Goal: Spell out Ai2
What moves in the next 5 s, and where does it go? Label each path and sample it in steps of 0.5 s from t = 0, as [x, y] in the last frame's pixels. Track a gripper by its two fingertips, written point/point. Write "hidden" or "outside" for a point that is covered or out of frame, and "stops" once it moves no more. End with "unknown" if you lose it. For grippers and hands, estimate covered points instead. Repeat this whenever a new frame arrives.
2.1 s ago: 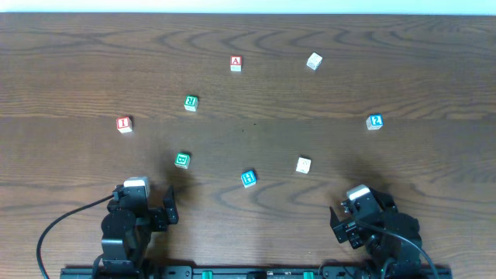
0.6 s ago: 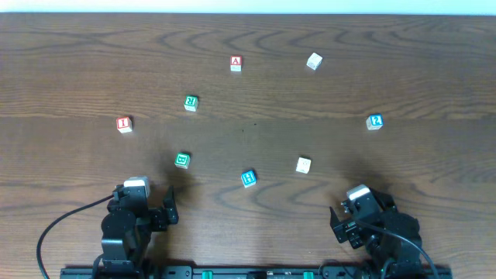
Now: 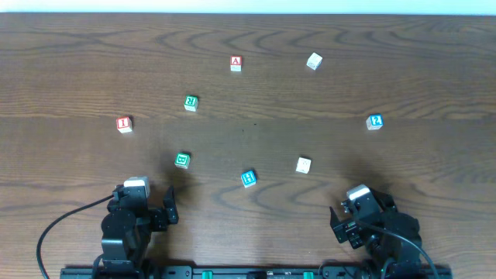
robot's left gripper: [134, 188]/[171, 187] [131, 185]/[169, 184] [118, 177]/[156, 169] [100, 147]/[140, 134] [79, 123]/[116, 107] [90, 115]/[126, 103] [110, 123]/[142, 114] [115, 120]/[146, 112] [116, 119]/[139, 114] [115, 126]/[136, 121] [118, 125]/[133, 122]

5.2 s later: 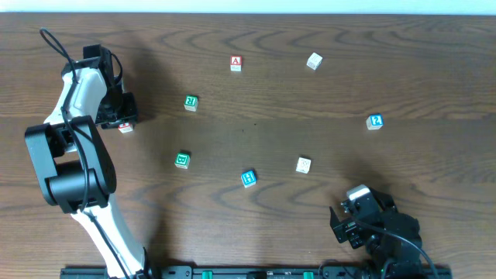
red letter I block: [126, 125] [126, 124] [126, 124] hidden [248, 97] [258, 111] [257, 119] [255, 122] stops
robot's left gripper: [118, 125]/[131, 122] [120, 125]/[129, 123] [121, 97]/[130, 95] [205, 58]/[214, 59] [244, 95]/[252, 96] [258, 110]/[267, 112] [256, 117]/[264, 118] [252, 122]/[260, 123] [252, 124]/[260, 125] [252, 124]/[260, 125] [248, 124]/[264, 125]

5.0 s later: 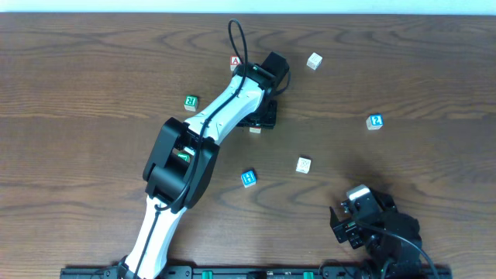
robot's left gripper: [248, 124]/[264, 125] [240, 83]/[259, 84] [224, 52]/[247, 54] [228, 60]/[251, 62] [228, 66]/[250, 68] [232, 65]/[240, 65] [229, 65]/[237, 65] [218, 65]/[227, 67] [215, 82]/[225, 84] [231, 115]/[239, 116] [241, 125]/[250, 126]

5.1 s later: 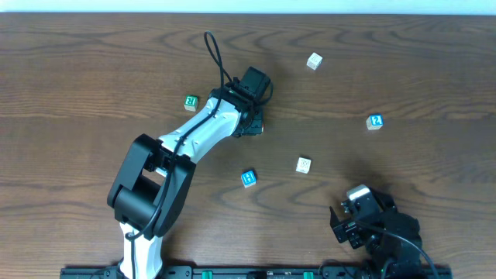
robot's left gripper: [241, 125]/[250, 126] [239, 124]/[247, 125] [237, 123]/[248, 124] [236, 124]/[248, 125] [241, 114]/[242, 114] [251, 116]/[252, 116] [225, 101]/[225, 101] [206, 96]/[206, 96] [182, 84]/[183, 84] stops
robot's right gripper: [332, 208]/[368, 191] [332, 208]/[368, 191] [332, 208]/[368, 191] [332, 208]/[368, 191] [332, 208]/[368, 191] [332, 208]/[368, 191] [332, 208]/[368, 191] [332, 208]/[368, 191] [335, 174]/[377, 161] [373, 150]/[413, 159] [368, 114]/[407, 127]

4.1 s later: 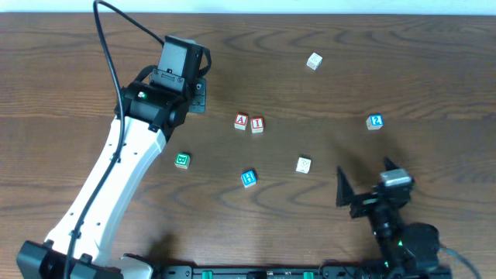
robot's left gripper: [183, 86]/[184, 86] [184, 86]/[185, 86] [184, 86]/[185, 86] [162, 83]/[170, 83] [152, 82]/[176, 84] [152, 82]/[176, 84] [152, 82]/[176, 84] [152, 82]/[176, 84] [152, 82]/[176, 84] [152, 82]/[176, 84] [143, 89]/[160, 89]
robot's right gripper: [340, 167]/[382, 158] [374, 146]/[413, 157] [364, 106]/[404, 116] [365, 110]/[405, 111] [359, 123]/[393, 118] [363, 125]/[395, 122] [364, 120]/[389, 117] [365, 121]/[384, 119] [365, 123]/[377, 122] [364, 121]/[370, 120] [312, 92]/[318, 91]

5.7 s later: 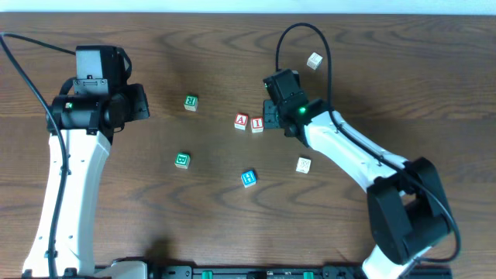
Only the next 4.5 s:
robot's left gripper: [122, 101]/[138, 99] [124, 101]/[141, 99] [124, 101]/[141, 98] [125, 100]/[142, 98] [126, 100]/[143, 98] [126, 100]/[143, 98] [126, 100]/[143, 98] [126, 100]/[143, 98] [125, 101]/[144, 99] [121, 102]/[150, 100]
robot's right gripper: [274, 111]/[281, 112] [267, 118]/[274, 118] [267, 119]/[273, 118] [266, 118]/[272, 118] [265, 120]/[272, 119] [262, 120]/[275, 119] [261, 119]/[275, 117] [257, 109]/[275, 106] [270, 117]/[287, 97] [278, 121]/[288, 99]

